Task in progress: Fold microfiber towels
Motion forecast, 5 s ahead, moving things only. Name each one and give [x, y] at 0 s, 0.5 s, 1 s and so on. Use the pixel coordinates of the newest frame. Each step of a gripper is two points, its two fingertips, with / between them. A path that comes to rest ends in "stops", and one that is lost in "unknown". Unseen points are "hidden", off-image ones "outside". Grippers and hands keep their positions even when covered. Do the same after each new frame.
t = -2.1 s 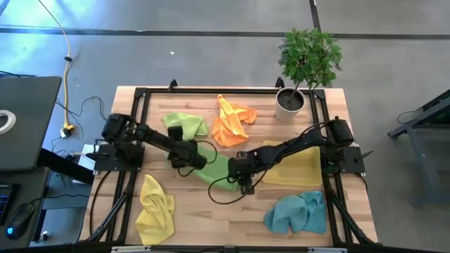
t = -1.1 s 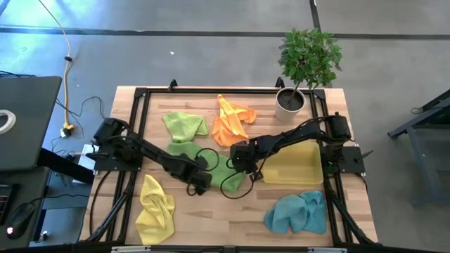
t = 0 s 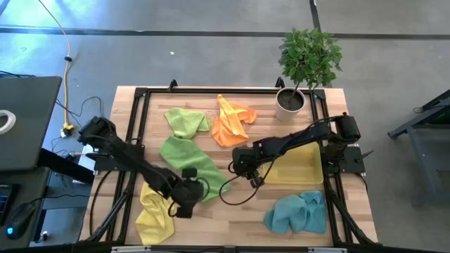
robot's left gripper: [198, 193]/[198, 200] [201, 196]/[199, 202] [206, 202]/[206, 202] [214, 189]/[214, 189] [208, 198]/[208, 198] [204, 204]/[203, 209] [205, 204]/[201, 211] [208, 208]/[203, 214] [206, 210]/[204, 213] [211, 209]/[211, 209] [213, 192]/[213, 192]
robot's right gripper: [243, 177]/[240, 172] [242, 177]/[240, 171] [241, 177]/[239, 172] [235, 182]/[232, 176] [236, 187]/[234, 182] [236, 187]/[233, 182] [236, 187]/[234, 182] stops

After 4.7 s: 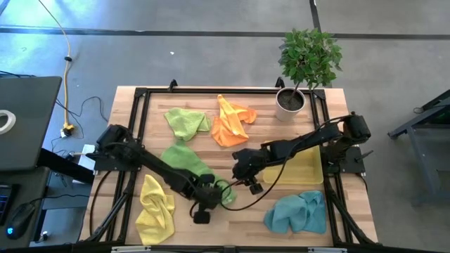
robot's left gripper: [214, 203]/[214, 203] [206, 183]/[206, 183] [211, 175]/[211, 175] [209, 182]/[209, 182] [201, 202]/[201, 202] [196, 204]/[195, 206] [196, 202]/[196, 205] [197, 202]/[196, 205] [196, 203]/[195, 206] [196, 204]/[195, 206] [201, 216]/[201, 219]
robot's right gripper: [236, 185]/[233, 179] [239, 180]/[237, 174] [230, 178]/[228, 172] [227, 182]/[225, 176] [227, 184]/[225, 178] [226, 193]/[224, 187] [223, 212]/[221, 206] [221, 209]/[218, 200] [216, 209]/[213, 200] [218, 204]/[217, 203] [229, 206]/[229, 205]

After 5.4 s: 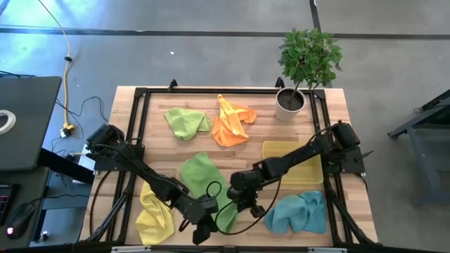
green microfiber towel: [209, 190] [210, 188] [207, 180] [207, 180] [207, 179] [206, 178] [206, 177] [205, 177] [204, 176] [201, 170] [203, 169]
robot's left gripper: [216, 229]/[217, 232] outside outside outside outside outside outside outside stops
robot's right gripper: [239, 212]/[239, 212] [234, 207]/[234, 207] [211, 170]/[211, 170] [206, 169]/[206, 169] [205, 164]/[205, 164] [208, 158]/[207, 151] [221, 188]/[217, 180] [218, 200]/[214, 192] [213, 198]/[209, 191] [212, 189]/[209, 181] [214, 185]/[214, 184]

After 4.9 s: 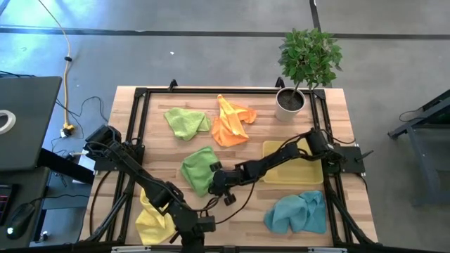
green microfiber towel: [201, 171] [212, 164] [234, 162] [254, 159] [261, 157] [268, 155] [277, 156] [284, 157] [287, 158] [289, 160] [290, 161]
robot's left gripper: outside outside outside outside outside [205, 252]/[205, 252] [207, 251]/[207, 251] [210, 247]/[210, 247] [211, 247]/[210, 247] [211, 247]/[211, 247] [217, 242]/[217, 243]
robot's right gripper: [214, 185]/[214, 185] [224, 175]/[224, 175] [238, 157]/[238, 157] [257, 151]/[257, 151] [277, 151]/[277, 151] [284, 160]/[284, 160] [298, 168]/[298, 167] [305, 163]/[304, 163] [305, 168]/[305, 168] [310, 169]/[309, 169] [310, 166]/[305, 161]

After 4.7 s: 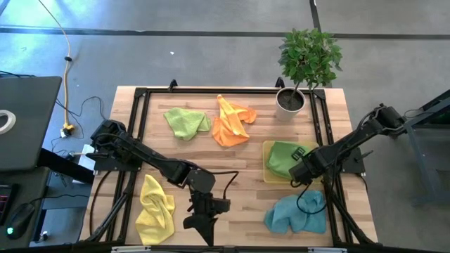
yellow microfiber towel: [155, 212] [155, 212] [155, 212] [155, 212] [155, 212] [156, 212] [156, 212] [162, 208] [186, 190] [202, 177] [202, 174]
robot's left gripper: [211, 247]/[211, 247] [223, 237]/[223, 237] [211, 238]/[211, 238] [158, 219]/[158, 219] [155, 215]/[155, 216] [149, 194]/[149, 194] [159, 207]/[160, 207] [170, 206]/[170, 206] [195, 183]/[195, 183] [206, 166]/[206, 166] [208, 183]/[208, 183]
robot's right gripper: [311, 170]/[308, 167] [304, 170]/[301, 164] [273, 181]/[272, 175] [249, 182]/[249, 175] [245, 185]/[246, 178] [245, 183]/[246, 177] [245, 182]/[246, 176] [244, 181]/[245, 175] [244, 181]/[245, 175] [241, 178]/[243, 172] [220, 184]/[222, 179]

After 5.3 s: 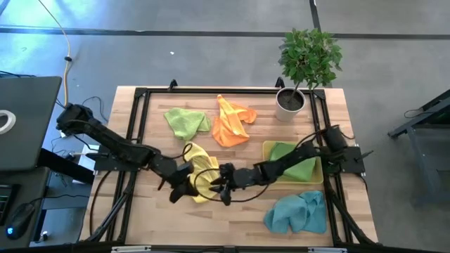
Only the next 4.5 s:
yellow microfiber towel: [202, 172] [202, 171] [210, 172] [212, 173] [213, 173] [214, 174] [220, 177] [226, 181] [231, 184] [237, 181]
robot's left gripper: [197, 196]/[197, 196] [187, 210]/[187, 210] [186, 211]/[186, 212] [199, 187]/[198, 192] [205, 173]/[205, 179] [206, 175]/[206, 181] [205, 178]/[205, 184] [205, 184]/[203, 190] [212, 176]/[210, 183] [215, 168]/[214, 174]
robot's right gripper: [209, 189]/[211, 185] [213, 191]/[214, 186] [230, 185]/[230, 179] [237, 185]/[238, 181] [224, 198]/[225, 192] [226, 203]/[225, 194] [229, 194]/[229, 193] [237, 194]/[237, 194] [242, 183]/[242, 183] [250, 176]/[250, 176]

